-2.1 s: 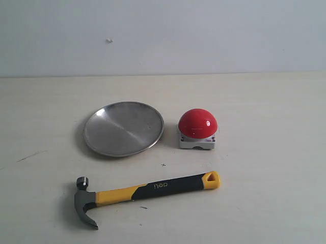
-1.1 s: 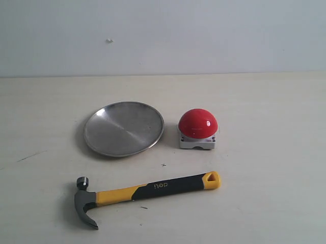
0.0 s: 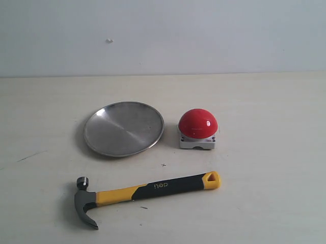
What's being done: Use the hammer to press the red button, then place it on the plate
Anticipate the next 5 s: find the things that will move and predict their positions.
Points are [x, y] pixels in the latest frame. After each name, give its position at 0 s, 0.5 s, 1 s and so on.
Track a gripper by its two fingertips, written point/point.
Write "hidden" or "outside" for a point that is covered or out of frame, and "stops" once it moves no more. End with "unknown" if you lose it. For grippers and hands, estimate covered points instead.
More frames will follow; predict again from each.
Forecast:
robot's right gripper: outside outside outside outside outside [277, 152]/[277, 152] [240, 155]/[240, 155] [210, 175]/[210, 175] [164, 160]/[164, 160] [127, 165]/[126, 159] [119, 199]/[117, 176]

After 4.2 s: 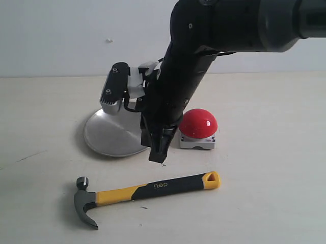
robot's right gripper: [143, 144]/[143, 144] [126, 178]/[125, 162] [111, 191]/[110, 168] [116, 200]/[114, 173] [110, 204]/[109, 178] [111, 212]/[110, 186] [108, 209]/[107, 184] [107, 210]/[107, 184] [109, 213]/[108, 188] [108, 208]/[108, 193] [101, 208]/[104, 193]

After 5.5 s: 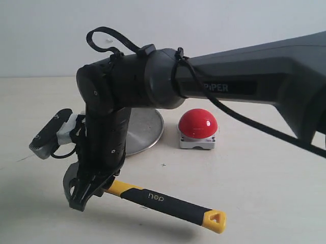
yellow and black claw hammer: [140, 196] [123, 175] [116, 164] [115, 159] [114, 156] [115, 151] [121, 139] [123, 153] [126, 160] [123, 143] [127, 137]
robot's left gripper: outside outside outside outside outside outside outside outside outside outside [77, 163]/[77, 163]
robot's right gripper: [94, 191]/[101, 176] [75, 147]/[88, 135] [79, 127]/[96, 119] [97, 120]/[115, 113] [91, 111]/[109, 106] [108, 119]/[125, 113] [116, 105]/[133, 98] [114, 119]/[130, 112] [124, 115]/[140, 111] [126, 108]/[142, 105] [132, 90]/[147, 93]

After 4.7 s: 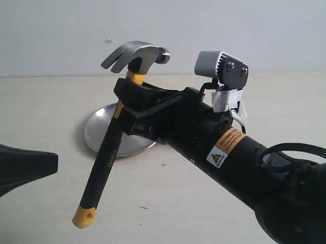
yellow and black claw hammer: [116, 130] [133, 139] [137, 135] [132, 130] [129, 127] [130, 130] [130, 134] [130, 138] stops
robot's left gripper: [60, 163]/[61, 164] [79, 160]/[79, 160] [76, 141]/[81, 162] [91, 144]/[105, 169] [100, 154]/[113, 176] [107, 170]/[119, 187] [119, 174]/[131, 193] [121, 174]/[136, 190] [129, 178]/[147, 195] [129, 191]/[146, 205] [139, 190]/[149, 198]
robot's right gripper: [118, 83]/[134, 84] [140, 92]/[155, 96] [152, 93]/[166, 98] [130, 77]/[145, 82] [129, 76]/[144, 81] [128, 78]/[144, 82] [129, 84]/[145, 88] [129, 86]/[145, 91] stops

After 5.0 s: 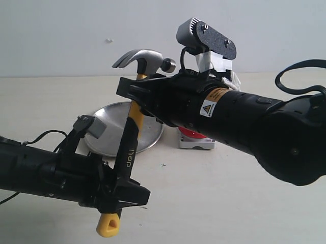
yellow and black claw hammer: [130, 138] [132, 142] [136, 149] [144, 150] [151, 151] [153, 141] [158, 120] [162, 111] [164, 108] [150, 93] [149, 82]
robot's left gripper: [138, 190]/[149, 199] [141, 193]/[147, 200] [140, 193]/[146, 200] [143, 194]/[149, 200] [146, 195]/[152, 201] [150, 188]/[156, 194] [157, 163]/[163, 169] [159, 157]/[165, 163] [161, 158]/[167, 164] [153, 149]/[160, 154] [151, 131]/[160, 136]
robot's right gripper: [129, 87]/[145, 91] [131, 90]/[147, 95] [128, 117]/[162, 117] [137, 127]/[172, 123] [173, 129]/[193, 125] [306, 131]/[306, 131] outside outside outside outside outside

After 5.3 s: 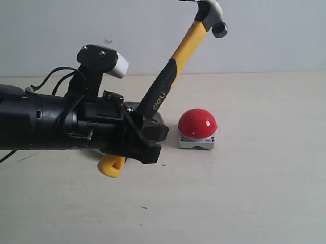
yellow and black claw hammer: [164, 83] [147, 73] [126, 65] [127, 57] [176, 81] [156, 102] [156, 105] [165, 103] [187, 118] [183, 141] [174, 145]
robot's left gripper: [157, 126]/[168, 132] [145, 117]/[157, 121] [115, 102]/[128, 107] [120, 93]/[132, 98] [165, 138]/[175, 147] [137, 146]/[149, 152] [133, 135]/[146, 140] [159, 138]/[173, 143] [174, 160]/[188, 166] [172, 171]/[185, 177] [160, 164]/[173, 169]

